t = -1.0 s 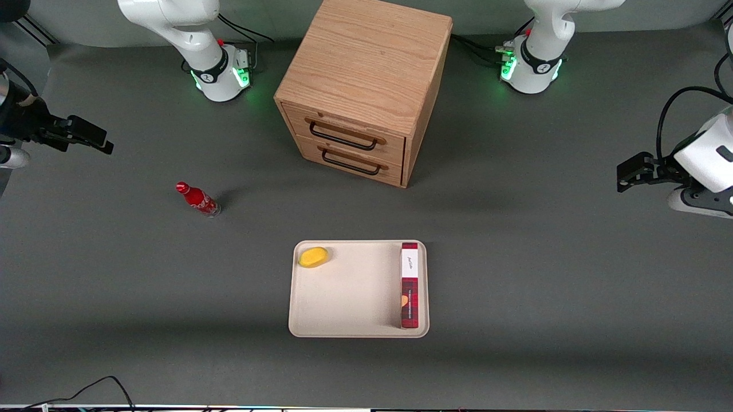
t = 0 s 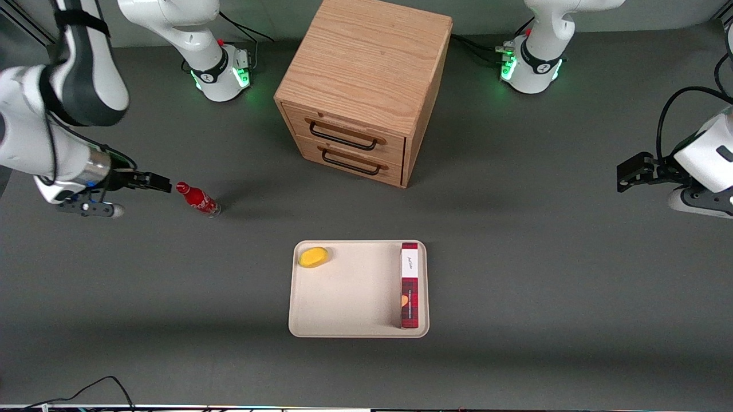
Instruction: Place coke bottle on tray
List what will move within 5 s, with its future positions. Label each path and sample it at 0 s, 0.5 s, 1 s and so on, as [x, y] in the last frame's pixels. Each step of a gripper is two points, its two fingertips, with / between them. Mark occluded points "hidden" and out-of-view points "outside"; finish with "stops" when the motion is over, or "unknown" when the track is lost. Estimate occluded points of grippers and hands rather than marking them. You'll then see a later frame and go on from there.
red coke bottle: [199, 200] [199, 200] [199, 200] [202, 200] [162, 185] [179, 212] [269, 290] [297, 308] stops
gripper: [136, 185]/[169, 189] [175, 192]/[204, 197] [183, 193]/[203, 196] [188, 193]/[202, 194] [131, 170]/[149, 171] [155, 197]/[175, 200] [257, 285]/[270, 295] [283, 299]/[295, 310] [267, 286]/[292, 308] [138, 193]/[182, 204] [61, 133]/[104, 138]

